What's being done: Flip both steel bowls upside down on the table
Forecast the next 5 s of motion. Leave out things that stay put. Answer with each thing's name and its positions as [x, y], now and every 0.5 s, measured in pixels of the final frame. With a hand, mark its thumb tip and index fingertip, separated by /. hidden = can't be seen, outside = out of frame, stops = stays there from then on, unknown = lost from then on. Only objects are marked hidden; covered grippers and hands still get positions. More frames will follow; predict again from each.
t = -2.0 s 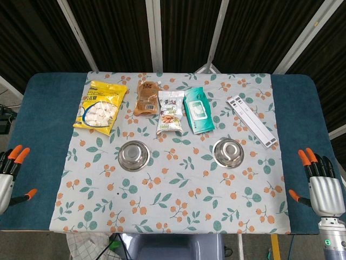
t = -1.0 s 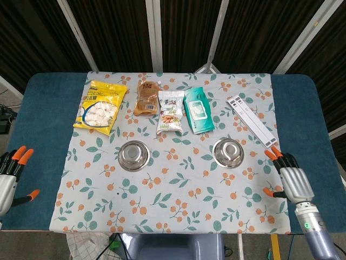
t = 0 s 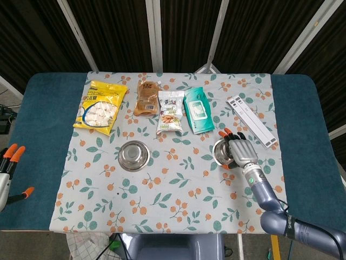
steel bowl: [134, 156] [134, 156] [134, 156] [134, 156] [134, 156] [134, 156] [135, 156] [138, 152] [140, 140] [136, 126] [146, 131]
steel bowl: [228, 153] [228, 153] [227, 154] [224, 155] [235, 146] [248, 139] [257, 138] [260, 134] [248, 126] [226, 122] [208, 128]
left robot hand: [33, 188]/[24, 147] [32, 187]/[23, 147] [35, 187]/[27, 147] [53, 177]/[52, 136] [91, 165]/[99, 127] [124, 170]/[135, 136] [136, 172]/[148, 142] [140, 168]/[149, 142] [146, 155]/[148, 125] [143, 143]/[139, 109] [153, 148]/[150, 114]
right robot hand: [223, 166]/[220, 132] [226, 167]/[223, 138] [225, 167]/[222, 140] [223, 168]/[220, 140] [234, 161]/[232, 131] [247, 155]/[245, 124] [254, 153]/[255, 122] [256, 150]/[258, 118] [244, 140]/[249, 108] [224, 136]/[226, 106] [207, 142]/[205, 112]

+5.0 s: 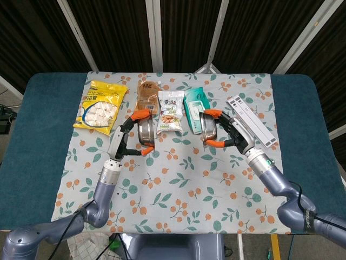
steel bowl: [146, 131] [161, 138] [168, 140] [161, 140] [170, 145] [163, 141] [149, 142] [127, 149] [132, 152] [137, 155] [137, 155]
steel bowl: [208, 128] [196, 132] [182, 139] [190, 134] [186, 142] [201, 134] [222, 134] [228, 145] [219, 154] stops
left robot hand: [153, 148]/[150, 114] [167, 156]/[164, 121] [174, 159]/[171, 125] [167, 159]/[164, 125] [176, 165]/[174, 130] [168, 161]/[166, 127] [153, 160]/[156, 129] [131, 164]/[136, 136] [137, 164]/[142, 136] [137, 162]/[144, 127] [101, 155]/[105, 116]
right robot hand: [207, 142]/[205, 112] [195, 145]/[194, 115] [181, 155]/[178, 123] [190, 148]/[190, 117] [185, 156]/[183, 126] [200, 148]/[199, 117] [221, 147]/[219, 116] [228, 158]/[222, 130] [219, 166]/[212, 138] [221, 161]/[215, 126] [255, 142]/[259, 103]

